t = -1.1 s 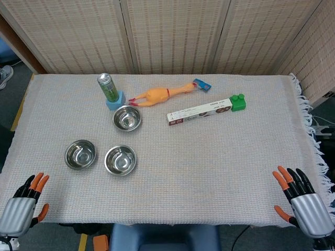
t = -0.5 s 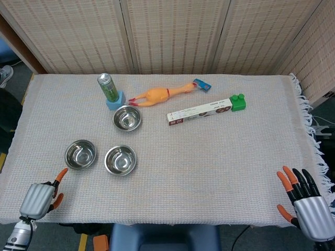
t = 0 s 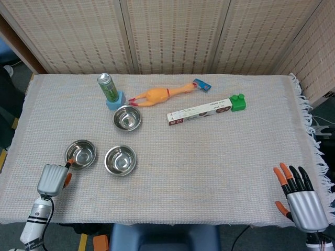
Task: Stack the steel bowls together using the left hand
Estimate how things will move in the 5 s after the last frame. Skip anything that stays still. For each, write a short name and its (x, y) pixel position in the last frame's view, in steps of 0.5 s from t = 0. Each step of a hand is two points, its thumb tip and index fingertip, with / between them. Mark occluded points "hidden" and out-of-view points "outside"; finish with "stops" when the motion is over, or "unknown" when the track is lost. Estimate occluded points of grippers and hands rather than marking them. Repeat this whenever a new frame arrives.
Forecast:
steel bowl: (81, 154) (81, 154) (84, 149) (95, 134) (115, 118) (127, 118) stops
steel bowl: (120, 160) (120, 160) (120, 160) (120, 160) (120, 160) (120, 160) (120, 160) (120, 160) (121, 159) (124, 156) (127, 153)
left robot hand: (70, 174)/(72, 159) (75, 168)/(75, 157) (80, 163)/(80, 154) (92, 149)/(92, 140) (110, 132)/(112, 121) (121, 133)/(127, 115) (122, 149)/(130, 129) (101, 190)/(108, 169) (106, 184)/(112, 171) (114, 175)/(117, 164) (120, 168)/(121, 159)
right robot hand: (277, 202)/(275, 168) (276, 200)/(274, 167) (276, 199)/(274, 166) (278, 197)/(276, 164) (280, 194)/(280, 160) (283, 194)/(283, 159) (278, 198)/(277, 163) (274, 202)/(271, 168) (274, 202)/(270, 168) (275, 200)/(272, 166) (276, 199)/(274, 165)

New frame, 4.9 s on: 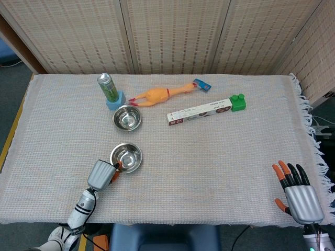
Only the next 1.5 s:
steel bowl: (126, 158) (130, 136) (131, 119) (128, 117)
left robot hand: (119, 172)/(120, 163) (123, 151)/(124, 143) (125, 133)/(128, 124) (122, 129)/(126, 119)
right robot hand: (276, 199)/(274, 165) (277, 197)/(275, 163) (280, 194)/(280, 160) (282, 193)/(282, 159)

